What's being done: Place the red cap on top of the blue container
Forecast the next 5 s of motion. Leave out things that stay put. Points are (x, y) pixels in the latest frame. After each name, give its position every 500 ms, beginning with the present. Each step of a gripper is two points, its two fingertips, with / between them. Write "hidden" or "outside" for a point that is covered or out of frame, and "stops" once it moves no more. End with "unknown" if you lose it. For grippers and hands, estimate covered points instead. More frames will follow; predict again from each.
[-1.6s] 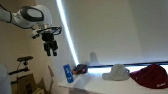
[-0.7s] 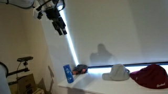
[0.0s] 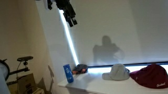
red cap: (150, 77) (150, 77) (150, 77) (150, 77) (150, 77) (150, 77) (150, 77) (150, 77) (150, 78) (152, 76) (150, 66)
gripper: (76, 24)/(72, 26) (108, 30)/(102, 33) (116, 37)/(110, 39) (131, 48)/(127, 46) (141, 58)/(139, 54) (135, 55)/(137, 49) (145, 68)/(151, 60) (147, 71)/(154, 63) (150, 72)/(155, 67) (152, 70)/(152, 70) (149, 57)/(149, 57)

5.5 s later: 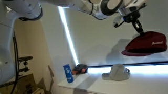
red cap: (146, 44) (121, 28) (100, 36) (90, 40) (86, 43) (80, 48) (75, 53) (75, 49) (73, 54) (71, 56) (68, 56)
gripper: (144, 35)/(144, 35) (119, 18)/(119, 18) (94, 27)/(93, 26) (87, 35)/(87, 34) (80, 38)/(80, 38) (73, 41)/(73, 41) (70, 49)/(70, 49) (70, 44)/(70, 44) (70, 48)/(70, 48) (69, 52)/(69, 52) (68, 49)/(68, 49)

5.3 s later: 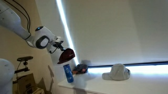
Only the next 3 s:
red cap: (67, 56) (68, 57) (67, 57) (66, 56) (66, 58) (67, 62) (68, 66)
gripper: (65, 51)/(65, 50) (63, 54)/(63, 54) (67, 51)/(67, 51) (65, 51)/(65, 51) (65, 53)/(65, 52) (65, 53)/(65, 52) (62, 48)/(60, 44)

